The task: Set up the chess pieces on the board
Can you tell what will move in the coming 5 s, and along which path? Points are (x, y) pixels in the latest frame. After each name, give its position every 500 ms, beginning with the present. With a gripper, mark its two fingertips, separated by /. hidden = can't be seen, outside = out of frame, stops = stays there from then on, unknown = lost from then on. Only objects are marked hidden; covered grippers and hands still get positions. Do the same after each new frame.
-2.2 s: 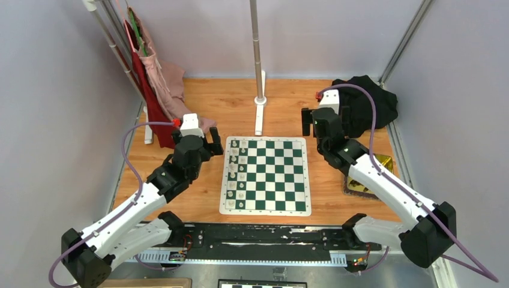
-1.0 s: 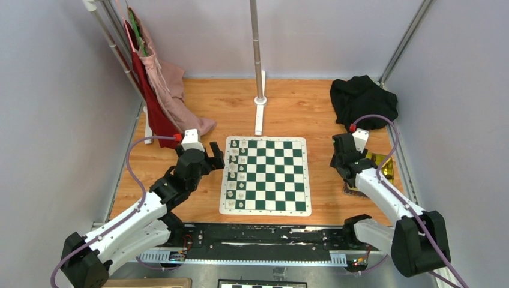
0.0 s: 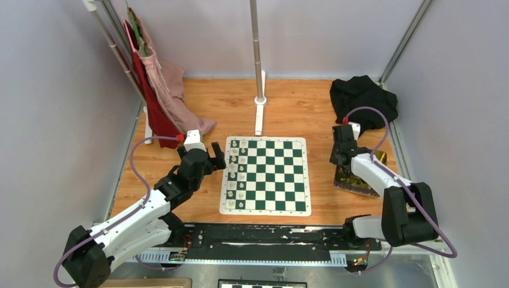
gold tin of dark chess pieces: (360, 173) (344, 161) (336, 149) (330, 138) (325, 128) (320, 120) (315, 115) (307, 117) stops
left gripper: (181, 147)/(215, 142) (181, 147)/(215, 142) (181, 147)/(216, 142) (183, 146)/(217, 141) (183, 145)/(218, 140) (183, 143)/(219, 138) (184, 141)/(220, 137) (184, 141)/(219, 136) (184, 142)/(219, 137) stops
right gripper: (335, 157)/(344, 158) (319, 151)/(327, 152) (312, 141)/(320, 141) (307, 130)/(315, 131) (303, 120)/(311, 121) (298, 112)/(306, 113) (293, 108)/(301, 109) (283, 110)/(294, 111) (285, 106)/(300, 107) (292, 105)/(305, 106) (294, 110)/(304, 111)

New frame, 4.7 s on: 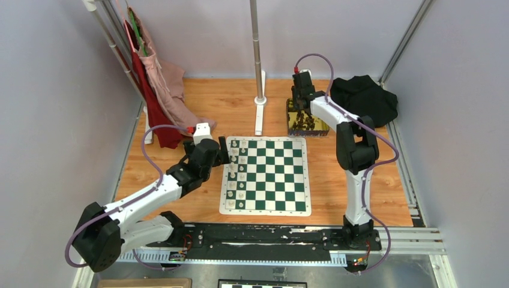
left gripper: (187, 142)/(222, 136) (188, 141)/(223, 135) (188, 141)/(224, 135) (185, 139)/(220, 134) (184, 140)/(219, 135) (184, 141)/(219, 136) (184, 141)/(219, 137) (185, 141)/(220, 137) (188, 137)/(223, 133) (192, 133)/(228, 129) (193, 132)/(229, 128)
right gripper: (294, 107)/(306, 108) (293, 113)/(302, 114) (295, 114)/(301, 114) (297, 108)/(302, 108) (298, 135)/(303, 135) (297, 151)/(303, 151) (295, 158)/(300, 158) (293, 154)/(301, 154) (292, 130)/(302, 131) (293, 114)/(303, 115) (295, 117)/(305, 117)

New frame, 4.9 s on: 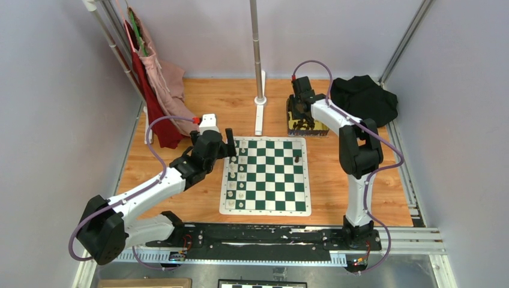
dark brown chess piece: hidden hidden hidden (301, 121) (301, 121) (301, 121) (301, 121) (301, 121) (301, 122) (298, 123) (292, 124)
right gripper: (294, 116)/(305, 117) (296, 119)/(305, 119) (297, 118)/(306, 118) (298, 114)/(307, 115) (297, 113)/(306, 114) (299, 116)/(306, 116) (299, 117)/(305, 117) (299, 117)/(304, 118) (299, 118)/(304, 119) (295, 120)/(300, 121) (290, 121)/(294, 123)

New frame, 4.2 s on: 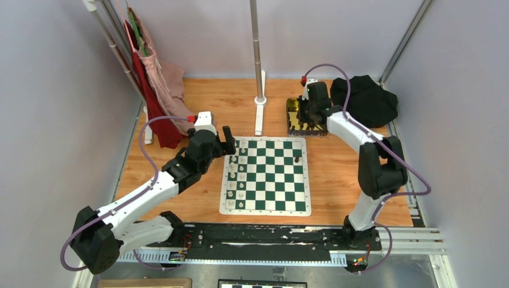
dark brown chess piece: (301, 122) (296, 123) (290, 125) (284, 127) (278, 128) (273, 130) (267, 131) (261, 133) (255, 135) (251, 137) (253, 142)
left gripper: (191, 130)/(226, 126) (197, 131)/(229, 128) (204, 132)/(233, 130) (211, 133)/(236, 132) (217, 135)/(239, 135) (224, 136)/(243, 137) (230, 137)/(246, 139) (237, 138)/(250, 141) (243, 140)/(253, 144) (249, 141)/(256, 146) (249, 145)/(254, 152)
right gripper: (299, 119)/(304, 120) (293, 120)/(298, 122) (288, 122)/(292, 124) (282, 123)/(286, 126) (277, 125)/(280, 128) (271, 127)/(275, 130) (266, 128)/(269, 131) (260, 130)/(263, 133) (254, 131)/(257, 135) (250, 133)/(252, 137) (252, 137)/(255, 141)

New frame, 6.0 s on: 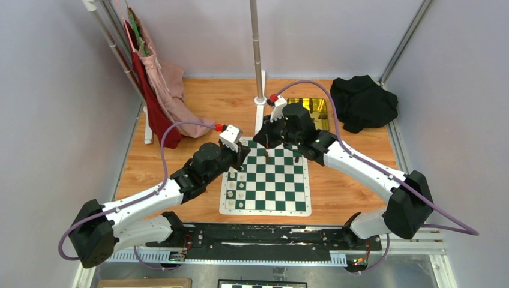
left gripper: (245, 146)/(251, 150) (242, 142)/(248, 147) (238, 138)/(247, 146) (237, 138)/(247, 147) (238, 138)/(249, 148) (239, 139)/(249, 149) (239, 139)/(250, 149) (239, 139)/(250, 149) (238, 138)/(249, 147) (235, 138)/(249, 147) (234, 138)/(249, 147)
right gripper: (254, 139)/(266, 148) (265, 141)/(273, 148) (291, 146)/(296, 148) (304, 145)/(309, 146) (303, 141)/(308, 141) (302, 138)/(307, 139) (302, 138)/(307, 139) (303, 138)/(309, 139) (306, 143)/(311, 143) (307, 144)/(312, 146) (302, 153)/(306, 156)

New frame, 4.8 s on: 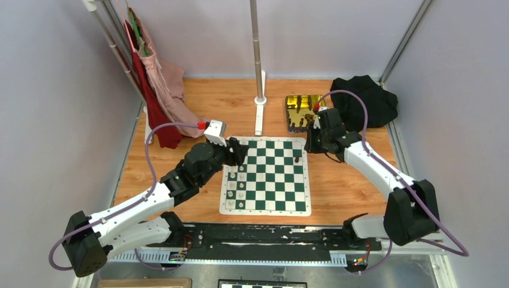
left gripper: (234, 138)/(249, 146) (234, 138)/(249, 147) (235, 139)/(250, 148) (237, 139)/(251, 148) (239, 138)/(252, 149) (240, 138)/(253, 149) (242, 138)/(255, 150) (244, 138)/(256, 150) (245, 137)/(258, 148) (250, 134)/(262, 145) (256, 130)/(266, 142)
right gripper: (305, 149)/(309, 152) (299, 158)/(302, 161) (294, 165)/(297, 169) (296, 167)/(299, 172) (297, 170)/(300, 175) (297, 172)/(300, 176) (298, 173)/(302, 178) (299, 172)/(303, 179) (303, 168)/(308, 175) (309, 142)/(315, 148) (311, 110)/(317, 116)

